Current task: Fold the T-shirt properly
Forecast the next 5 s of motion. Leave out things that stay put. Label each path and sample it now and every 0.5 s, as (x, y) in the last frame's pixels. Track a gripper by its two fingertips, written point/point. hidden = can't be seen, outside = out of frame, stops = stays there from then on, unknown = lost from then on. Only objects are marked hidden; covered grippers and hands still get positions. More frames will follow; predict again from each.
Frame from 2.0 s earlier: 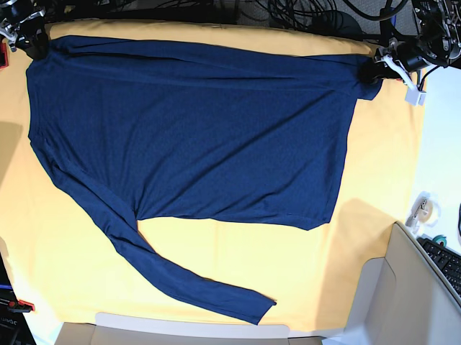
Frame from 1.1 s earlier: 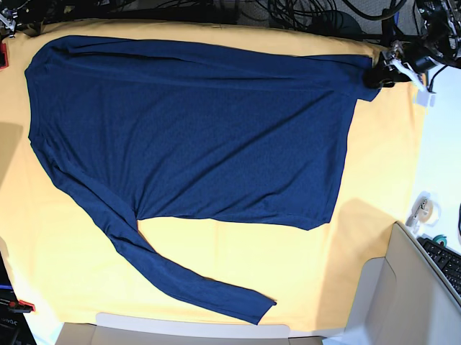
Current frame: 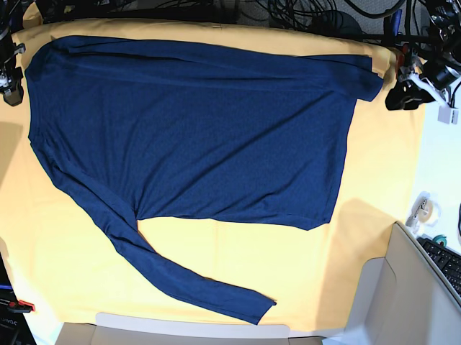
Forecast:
robot's left gripper: (400, 104)/(387, 103) (394, 120)/(380, 117) (396, 114)/(381, 109) (398, 140)/(384, 136) (366, 178)/(352, 176) (347, 203)/(334, 204) (342, 209)/(329, 212) (322, 211)/(309, 214) (317, 211)/(309, 213) (313, 212)/(313, 212) (312, 212)/(312, 212)
robot's right gripper: (23, 102)/(21, 91) (37, 129)/(32, 119) (50, 100)/(43, 91) (31, 164)/(21, 157) (49, 214)/(40, 208) (59, 224)/(47, 220) (59, 226)/(47, 221) (60, 224)/(47, 220) (60, 224)/(48, 220) (62, 227)/(51, 222) (79, 199)/(61, 196)

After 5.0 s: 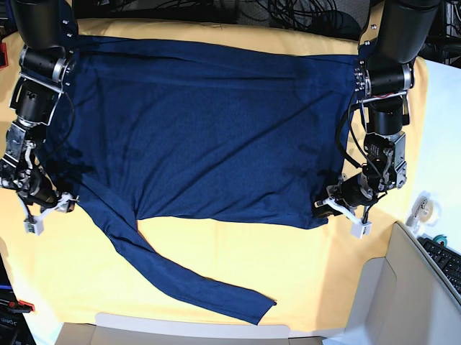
navy long-sleeved T-shirt: (187, 143) (187, 143) (187, 143) (187, 142) (188, 135) (188, 129) (189, 121) (187, 117) stops
robot's left gripper: (312, 212)/(312, 212) (310, 211)/(310, 211) (310, 211)/(309, 211) (310, 211)/(310, 211) (314, 210)/(314, 210) (335, 192)/(334, 192) (344, 157)/(344, 157) (342, 139)/(342, 139) (346, 136)/(337, 134) (370, 141)/(359, 139) (374, 141)/(362, 140)
robot's right gripper: (79, 199)/(61, 196) (94, 195)/(77, 192) (92, 192)/(80, 190) (92, 192)/(92, 192) (81, 183)/(80, 183) (60, 164)/(59, 165) (55, 134)/(55, 134) (58, 122)/(58, 122) (59, 120)/(48, 121) (40, 160)/(29, 160) (119, 211)/(107, 216)

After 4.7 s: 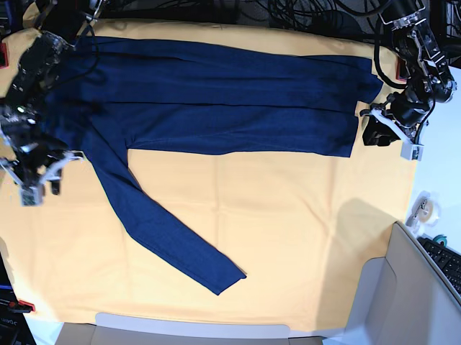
navy long-sleeved T-shirt: (187, 117) (187, 117) (187, 117) (187, 117) (187, 117) (188, 113) (190, 109) (193, 105) stops
robot's right gripper: (62, 184)/(51, 185) (141, 206)/(132, 213) (159, 200)/(152, 208) (160, 198)/(152, 205) (157, 199)/(150, 207) (155, 206)/(155, 206) (148, 202)/(147, 202) (185, 144)/(185, 144) (220, 127)/(220, 128) (218, 123)/(217, 123) (214, 116)/(212, 118)

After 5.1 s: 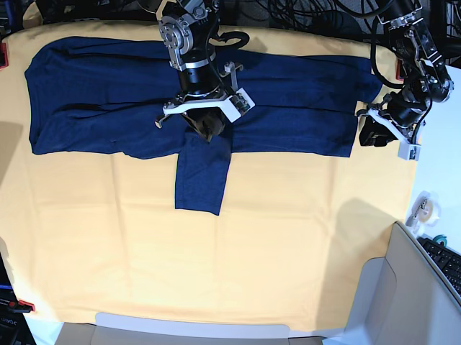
robot's right gripper: (218, 112)/(211, 119) (234, 114)/(223, 127) (187, 197)/(169, 202) (154, 183)/(143, 177) (173, 192)/(163, 185) (187, 193)/(176, 187) (193, 193)/(182, 187) (195, 190)/(194, 190) (264, 169)/(263, 170) (318, 133)/(317, 133) (329, 121)/(328, 121)

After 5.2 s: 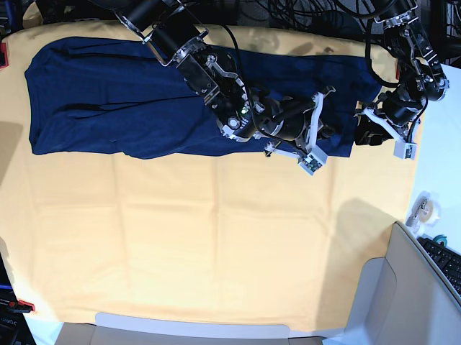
robot's left gripper: (365, 140)/(354, 139) (365, 140)/(354, 139) (389, 121)/(375, 121) (377, 114)/(364, 114) (376, 117)/(366, 119) (359, 114)/(349, 112) (352, 111)/(342, 108) (352, 108)/(341, 104) (367, 116)/(356, 114) (365, 116)/(352, 114) (354, 112)/(343, 112)
robot's right gripper: (326, 120)/(325, 120) (334, 114)/(317, 129) (232, 177)/(209, 184) (140, 170)/(118, 169) (121, 169)/(102, 166) (122, 166)/(103, 163) (122, 164)/(103, 161) (123, 160)/(105, 156) stops

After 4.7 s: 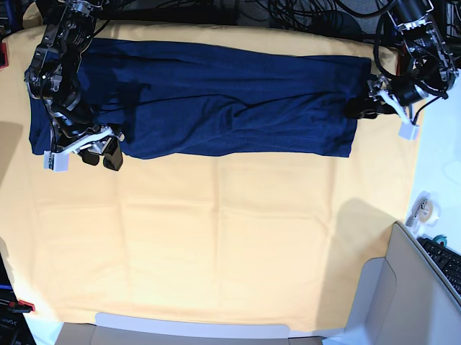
navy long-sleeved T-shirt: (193, 99) (193, 99) (193, 99) (193, 99) (192, 99) (180, 99) (168, 99) (155, 98) (149, 99) (147, 99) (145, 98)
robot's left gripper: (357, 112)/(344, 110) (355, 112)/(344, 113) (349, 109)/(335, 105) (333, 107)/(321, 103) (327, 101)/(326, 101) (276, 106)/(275, 105) (215, 125)/(215, 124) (170, 116)/(169, 114) (165, 135)/(164, 134) (140, 112)/(136, 104) (236, 163)/(227, 155)
robot's right gripper: (124, 160)/(105, 156) (124, 160)/(105, 156) (124, 160)/(106, 156) (124, 160)/(106, 156) (123, 160)/(104, 156) (103, 161)/(86, 156) (76, 150)/(59, 143) (60, 141)/(44, 132) stops

